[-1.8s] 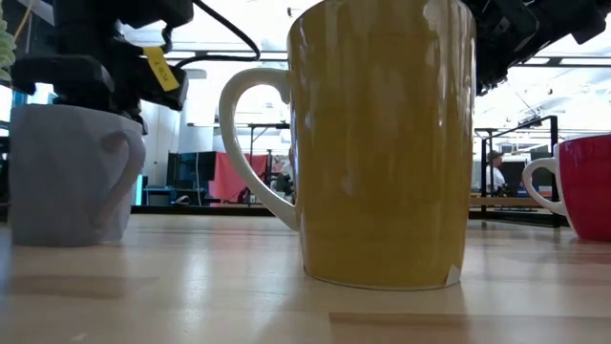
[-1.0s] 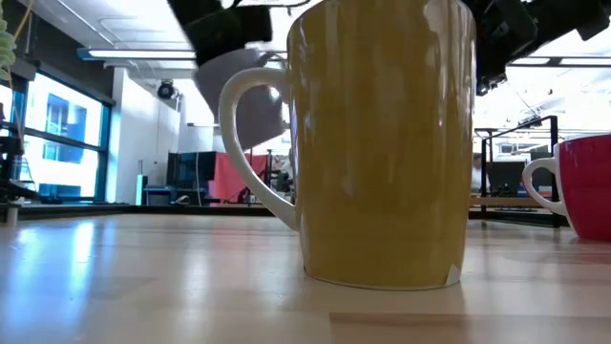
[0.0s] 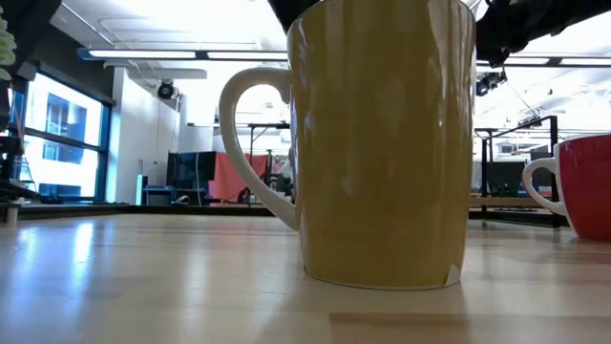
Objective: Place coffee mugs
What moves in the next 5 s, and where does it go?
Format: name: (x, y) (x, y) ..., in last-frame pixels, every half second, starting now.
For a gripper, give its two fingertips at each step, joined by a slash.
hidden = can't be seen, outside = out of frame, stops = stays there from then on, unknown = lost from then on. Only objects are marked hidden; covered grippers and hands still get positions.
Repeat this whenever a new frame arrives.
robot's left gripper: (347, 104)/(347, 104) (360, 157)/(360, 157) (363, 173)/(363, 173) (362, 178)/(362, 178) (364, 189)/(364, 189) (374, 165)/(374, 164) (347, 105)/(345, 101) (233, 67)/(230, 61) (169, 81)/(165, 74) (190, 70)/(186, 63) (196, 74)/(191, 68)
robot's right gripper: (442, 66)/(441, 69) (442, 66)/(441, 70) (442, 66)/(441, 69) (440, 60)/(439, 64) (439, 58)/(438, 61) (441, 63)/(440, 67) (443, 66)/(441, 70) (442, 45)/(439, 50) (405, 42)/(402, 48) (376, 69)/(373, 76) (352, 123)/(350, 129)

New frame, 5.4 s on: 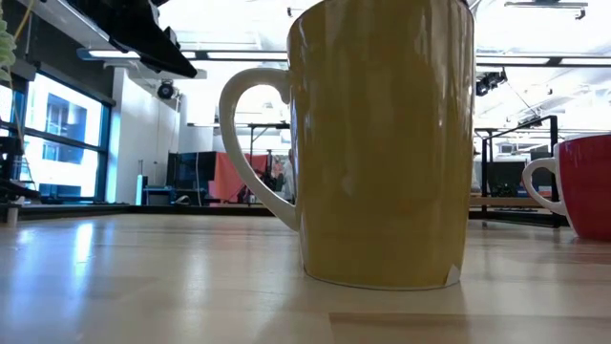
robot's right gripper: (341, 152)/(339, 155) (338, 175)/(337, 176) (333, 199)/(331, 200) (333, 203)/(333, 204) (331, 212)/(331, 212) (342, 141)/(342, 141) (385, 95)/(385, 95) (411, 118)/(411, 117) (417, 144)/(418, 144) (406, 163)/(406, 163) (400, 165)/(400, 165)

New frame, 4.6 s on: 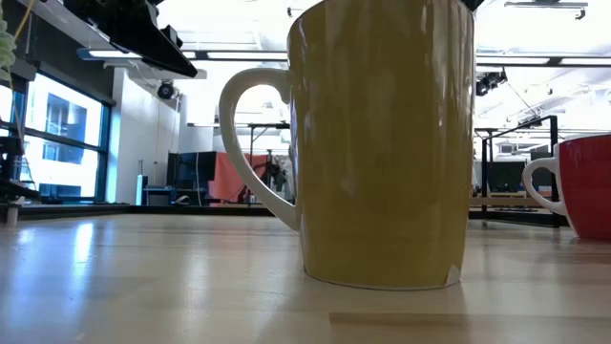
robot's left gripper: (196, 74)/(190, 68) (196, 74)/(190, 68) (196, 74)/(190, 68) (196, 74)/(190, 69) (196, 74)/(190, 69) (196, 74)/(190, 69) (197, 82)/(191, 78) (203, 94)/(197, 91) (205, 91)/(200, 89) (205, 92)/(200, 89) (209, 87)/(204, 85)
robot's right gripper: (404, 163)/(404, 163) (399, 165)/(399, 165) (394, 164)/(394, 164) (395, 169)/(396, 169) (394, 177)/(394, 177) (393, 178)/(398, 177) (393, 177)/(398, 176) (391, 177)/(396, 176) (389, 175)/(397, 173) (390, 149)/(399, 148) (404, 83)/(410, 89)

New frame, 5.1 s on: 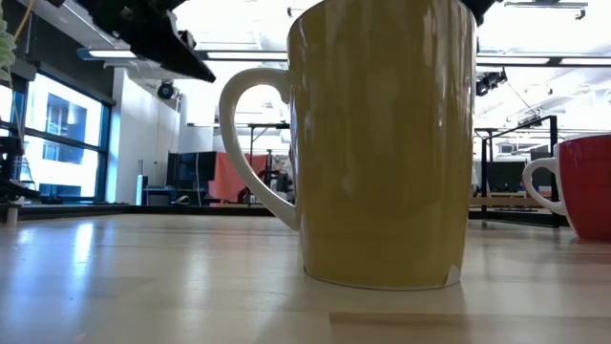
yellow mug with white handle: (374, 142) (374, 142) (374, 142) (374, 142) (374, 142) (374, 142) (374, 142) (374, 142) (374, 142) (367, 123) (406, 87)
robot's left gripper: (215, 80)/(210, 77) (251, 44)/(248, 34) (254, 30)/(251, 21) (247, 30)/(243, 20) (305, 49)/(303, 33) (346, 68)/(347, 34) (358, 88)/(365, 54) (346, 128)/(355, 97) (360, 142)/(372, 114) (378, 156)/(379, 153) (404, 110)/(404, 110)
robot's right gripper: (415, 71)/(419, 79) (448, 41)/(444, 52) (400, 19)/(396, 35) (375, 50)/(368, 65) (401, 56)/(396, 65) (429, 78)/(421, 85) (449, 97)/(441, 100) (470, 99)/(468, 98) (519, 72)/(519, 74) (534, 62)/(534, 66) (539, 65)/(538, 69)

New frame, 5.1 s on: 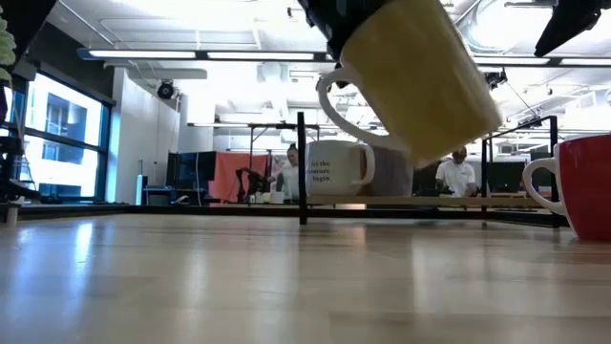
yellow mug with white handle: (414, 80) (417, 111) (420, 142) (425, 168) (436, 171) (441, 175) stops
robot's left gripper: (408, 100)/(408, 99) (422, 156)/(422, 156) (415, 166)/(415, 166) (420, 164)/(420, 164) (428, 160)/(429, 160) (431, 156)/(437, 154) (424, 158)/(432, 156) (426, 151)/(436, 150) (408, 70)/(416, 61) (270, 6)/outside (187, 55)/(182, 40)
robot's right gripper: (540, 66)/(539, 69) (540, 66)/(539, 70) (540, 66)/(540, 70) (542, 66)/(541, 70) (547, 68)/(545, 72) (549, 68)/(547, 72) (553, 67)/(551, 72) (558, 70)/(555, 74) (558, 69)/(555, 74) (532, 44)/(526, 51) (523, 27)/(516, 37)

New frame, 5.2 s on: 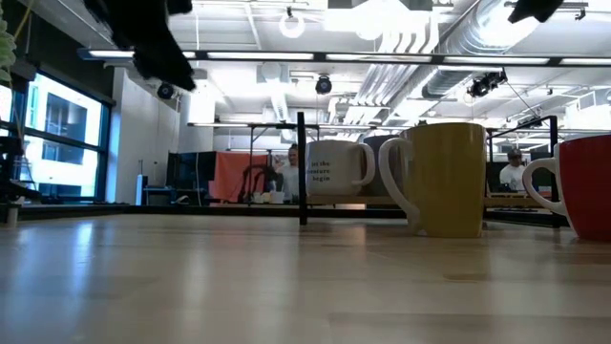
yellow mug with white handle: (439, 180) (439, 180) (439, 180) (439, 180) (439, 180) (442, 179) (422, 115) (404, 54) (414, 70) (428, 108) (420, 151)
robot's left gripper: (194, 87)/(192, 75) (220, 99)/(219, 93) (225, 95)/(226, 89) (226, 93)/(227, 87) (223, 98)/(223, 93) (222, 99)/(223, 94) (219, 103)/(219, 98) stops
robot's right gripper: (520, 27)/(512, 38) (435, 53)/(431, 59) (431, 111)/(428, 116) (428, 146)/(425, 149) (428, 173)/(425, 176) (419, 187)/(416, 191) (409, 188)/(409, 188) (401, 78)/(401, 78) (426, 84)/(426, 84) (447, 115)/(447, 115) (440, 157)/(440, 157)

